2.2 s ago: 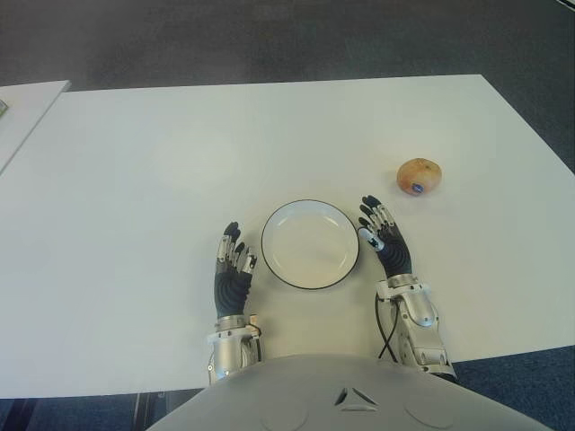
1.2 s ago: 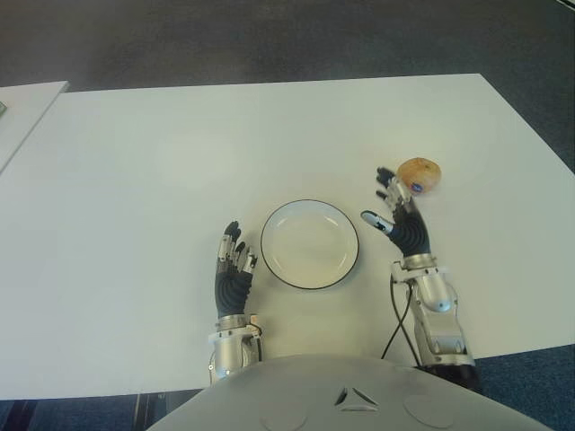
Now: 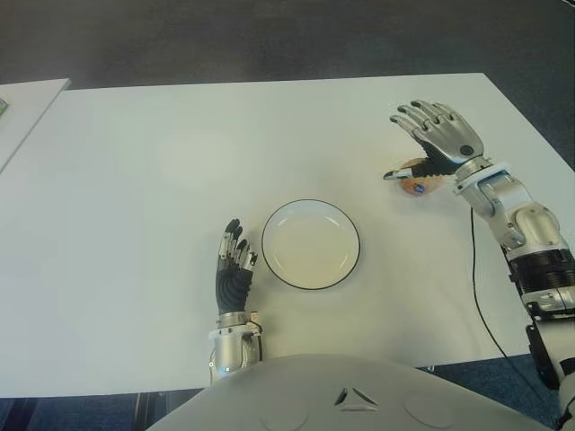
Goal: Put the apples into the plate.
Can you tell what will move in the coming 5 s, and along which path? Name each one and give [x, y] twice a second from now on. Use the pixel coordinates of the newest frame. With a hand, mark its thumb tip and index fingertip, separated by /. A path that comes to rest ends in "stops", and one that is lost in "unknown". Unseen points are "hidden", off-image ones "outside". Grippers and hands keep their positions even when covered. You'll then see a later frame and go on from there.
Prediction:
apple with blue sticker: [419, 177] [419, 177] [419, 177] [419, 177] [419, 177] [419, 177] [420, 176] [421, 176] [425, 177] [431, 179] [436, 180]
hand on the right: [385, 177]/[391, 119] [396, 180]/[403, 129] [403, 178]/[411, 132] [399, 180]/[407, 136] [394, 182]/[402, 141] [385, 184]/[393, 145] [374, 185]/[385, 148] [373, 185]/[387, 149] [377, 185]/[393, 149] [386, 186]/[403, 149] [393, 187]/[411, 150]

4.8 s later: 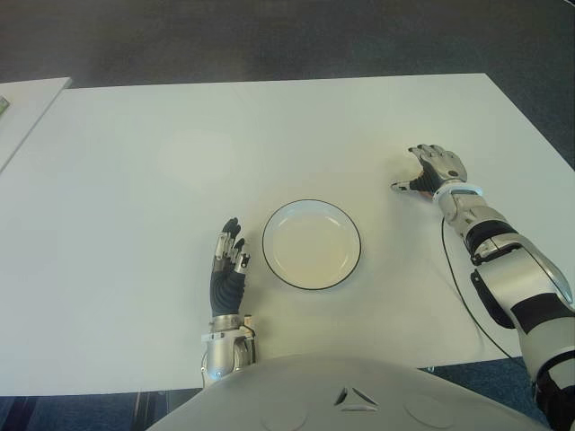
hand on the right: [392, 187]/[409, 150] [395, 188]/[413, 150] [400, 188]/[418, 152] [398, 187]/[418, 151] [396, 185]/[417, 150] [390, 171]/[411, 136] [395, 170]/[416, 132] [399, 171]/[420, 136] [407, 173]/[428, 137] [407, 178]/[427, 142] [408, 183]/[427, 147]

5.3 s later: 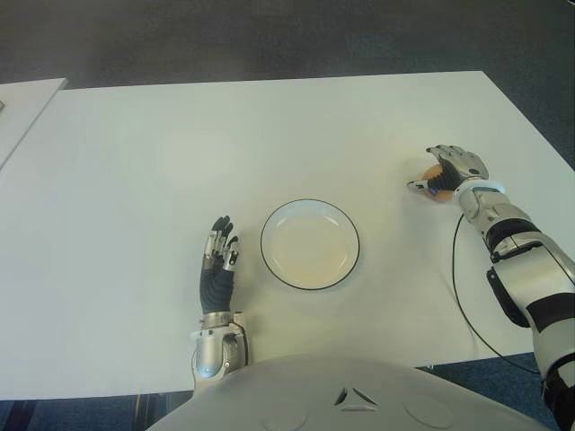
hand on the left: [235, 252]/[222, 218] [235, 252]/[222, 218] [236, 251]/[222, 218] [234, 252]/[221, 219] [234, 252]/[221, 219] [233, 252]/[219, 218] [230, 251]/[215, 216] [227, 249]/[213, 215] [225, 248]/[211, 214] stops
hand on the right: [408, 185]/[427, 150] [405, 186]/[426, 151] [404, 186]/[426, 150] [405, 186]/[428, 150] [405, 188]/[428, 152] [406, 193]/[426, 165] [406, 192]/[429, 170] [406, 192]/[429, 169] [406, 191]/[429, 169] [406, 191]/[429, 169] [403, 190]/[424, 167]

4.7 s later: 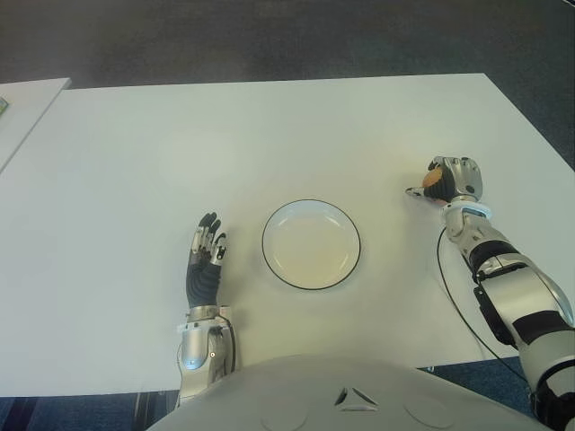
apple with blue sticker: [445, 185] [437, 181] [434, 166] [431, 140] [407, 130] [358, 156] [321, 189] [306, 219] [306, 235] [310, 239] [319, 246]
hand on the left: [223, 248]/[209, 215] [223, 248]/[208, 214] [223, 248]/[208, 214] [223, 248]/[208, 214] [225, 249]/[209, 214] [229, 248]/[213, 215] [231, 249]/[216, 215] [236, 252]/[221, 218] stops
hand on the right: [406, 191]/[429, 169] [400, 189]/[420, 165] [397, 177]/[417, 150] [394, 155]/[413, 123] [369, 152]/[385, 114] [326, 183]/[332, 142] [298, 221]/[293, 179] [291, 256]/[276, 215] [297, 274]/[277, 235] [301, 277]/[281, 237] [300, 274]/[273, 224]

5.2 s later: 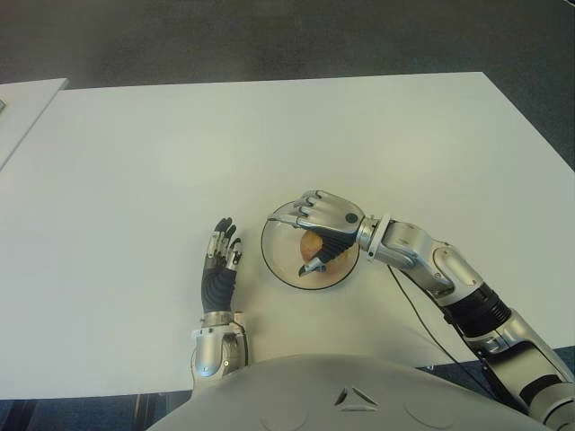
apple with blue sticker: [323, 250] [317, 249] [315, 233] [313, 218] [311, 206] stops
hand on the left: [239, 252]/[224, 220] [236, 252]/[222, 219] [233, 254]/[219, 220] [230, 256]/[217, 222] [227, 258]/[215, 223] [226, 259]/[216, 227] [224, 260]/[217, 231] [225, 260]/[220, 233] [239, 254]/[236, 232] [254, 238]/[248, 215] [263, 217]/[251, 189]
hand on the right: [300, 273]/[269, 218] [300, 273]/[270, 219] [309, 242]/[292, 196] [317, 211]/[314, 173] [330, 185]/[335, 155] [356, 183]/[352, 160] [382, 180]/[370, 164] [402, 181]/[384, 170] [399, 195]/[386, 177] [395, 200]/[386, 180] [394, 205]/[388, 183]

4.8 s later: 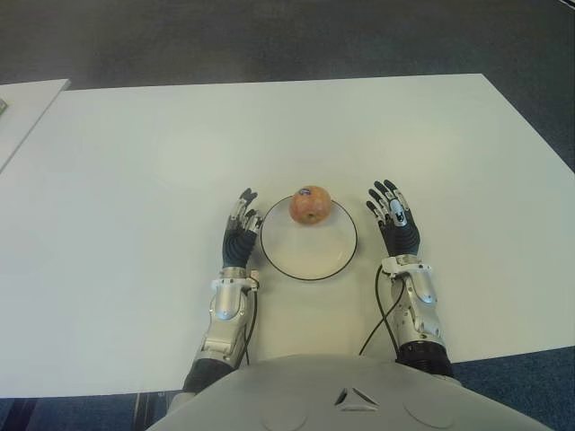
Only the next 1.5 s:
hand on the right: [394, 202]/[385, 181] [394, 210]/[392, 184] [397, 212]/[395, 186] [400, 213]/[397, 187]

